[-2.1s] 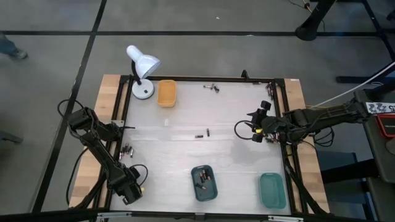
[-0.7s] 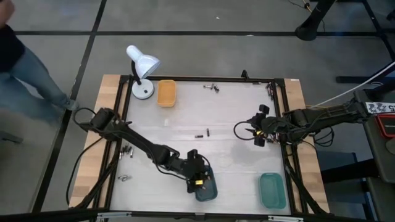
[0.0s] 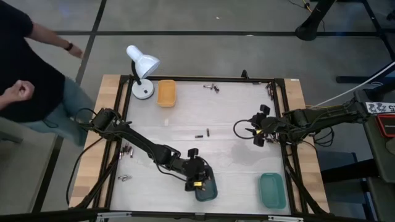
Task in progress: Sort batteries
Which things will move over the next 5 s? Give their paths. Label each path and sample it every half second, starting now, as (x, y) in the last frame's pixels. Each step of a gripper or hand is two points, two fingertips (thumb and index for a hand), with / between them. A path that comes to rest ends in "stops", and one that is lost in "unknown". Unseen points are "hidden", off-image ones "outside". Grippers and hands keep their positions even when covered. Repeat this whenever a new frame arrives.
black and copper battery: (270, 139) (270, 139) (270, 139) (270, 139) (270, 139) hidden hidden hidden (202, 179) hidden (201, 184)
hand on the left: (21, 81)/(28, 86) (49, 73)/(57, 77) (62, 38)/(69, 39) outside outside outside outside outside outside outside outside
hand on the right: (79, 57)/(83, 57) (86, 82)/(93, 83) outside outside outside outside outside outside outside outside outside
robot's left gripper: (205, 170)/(205, 175) (213, 149)/(213, 155) (212, 143)/(211, 148) (206, 138)/(205, 143) (206, 139)/(205, 144) (205, 138)/(205, 144) (196, 128)/(197, 133) (192, 124)/(193, 129) (192, 128)/(193, 133) stops
robot's right gripper: (245, 129)/(247, 121) (254, 121)/(259, 116) (259, 124)/(265, 120) (261, 131)/(267, 127) (258, 134)/(263, 130) (259, 133)/(260, 132) (235, 134)/(236, 133) (214, 156)/(214, 154) (201, 180)/(201, 178) (209, 175)/(209, 167) (249, 135)/(252, 129)

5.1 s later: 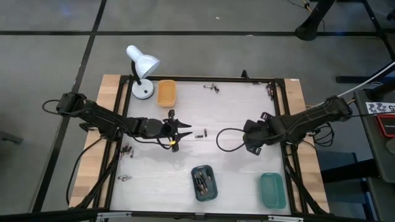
black and silver battery: hidden hidden hidden hidden hidden (272, 147) (269, 156) (267, 164) (265, 168) (264, 172) (264, 173)
robot's right gripper: (252, 137)/(255, 130) (270, 143)/(272, 136) (267, 145)/(270, 139) (269, 145)/(270, 139) (268, 147)/(269, 141) (267, 146)/(267, 145) (251, 143)/(253, 138) (262, 157)/(265, 148) (261, 169)/(264, 160) (259, 157)/(261, 148) (256, 144)/(259, 135)

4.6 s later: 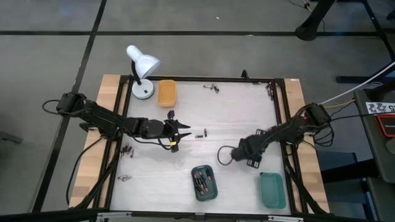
black and silver battery: (264, 173) (264, 173) (264, 173) (264, 173) (264, 173) (264, 173) hidden hidden hidden (264, 162) (264, 164)
black and silver battery: hidden hidden hidden hidden (225, 120) (225, 128) (224, 139) (223, 151) (221, 164) (221, 178) (221, 184)
robot's right gripper: (257, 153)/(260, 145) (257, 145)/(259, 137) (258, 143)/(258, 142) (247, 141)/(247, 140) (248, 149)/(248, 149) (253, 163)/(255, 156) (264, 176)/(266, 168) (270, 173)/(271, 165) (248, 186)/(250, 178) (224, 187)/(225, 179) (220, 193)/(221, 185)

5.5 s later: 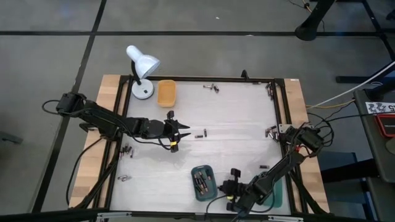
green plastic tray: (270, 189) (270, 189) (270, 189) (270, 189) (270, 189) (270, 189) (269, 188) (268, 186) (269, 190) (260, 177) (247, 154)
black and silver battery: (221, 187) (235, 166) hidden hidden hidden hidden hidden hidden hidden (266, 170) (253, 153)
robot's right gripper: (223, 188)/(223, 187) (236, 168)/(237, 167) (262, 174)/(263, 173) (275, 183)/(275, 182) (274, 181)/(278, 175) (273, 173)/(276, 166) (265, 173)/(267, 166) (264, 170)/(265, 167) (264, 172)/(264, 171) (253, 162)/(253, 162) (233, 124)/(233, 124)

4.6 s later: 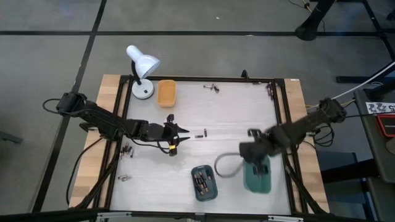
green plastic tray: (257, 174) (244, 149) (231, 125) stops
black and silver battery: (266, 170) (250, 149) (234, 128) (234, 130) stops
black and silver battery: (199, 136) (199, 136) (199, 136) (199, 136) (199, 136) (199, 136) (199, 136) hidden hidden (226, 125) (224, 130)
robot's left gripper: (190, 132)/(190, 137) (188, 133)/(188, 138) (194, 127)/(194, 131) (199, 133)/(199, 138) (200, 134)/(199, 138) (197, 134)/(197, 138) (198, 137)/(198, 139) (208, 134)/(208, 134) (223, 119)/(223, 121) (229, 123)/(229, 127) (217, 126)/(215, 132)
robot's right gripper: (249, 155)/(249, 155) (229, 120)/(229, 120) (223, 115)/(223, 115) (225, 115)/(224, 112) (226, 110)/(226, 105) (227, 109)/(228, 104) (231, 113)/(231, 109) (236, 120)/(237, 116) (236, 120)/(236, 115) (235, 117)/(236, 112) (235, 115)/(236, 111)

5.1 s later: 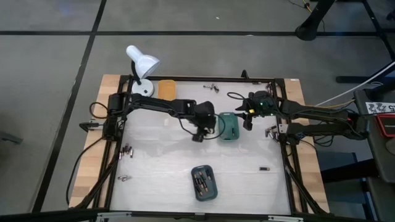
black and silver battery: hidden (206, 133) hidden hidden hidden hidden hidden (222, 131) stops
robot's left gripper: (211, 127)/(209, 133) (206, 130)/(203, 135) (207, 131)/(204, 135) (205, 133)/(203, 135) (209, 131)/(208, 132) (225, 123)/(224, 123) (228, 125)/(227, 128) (221, 122)/(220, 127) (204, 121)/(204, 124) stops
robot's right gripper: (235, 115)/(236, 110) (235, 115)/(236, 110) (234, 115)/(235, 110) (234, 115)/(235, 110) (234, 115)/(235, 110) (234, 115)/(235, 110) (234, 114)/(235, 110) (234, 114)/(235, 110) (244, 137)/(245, 133) (261, 163)/(262, 159) (264, 172)/(265, 167)

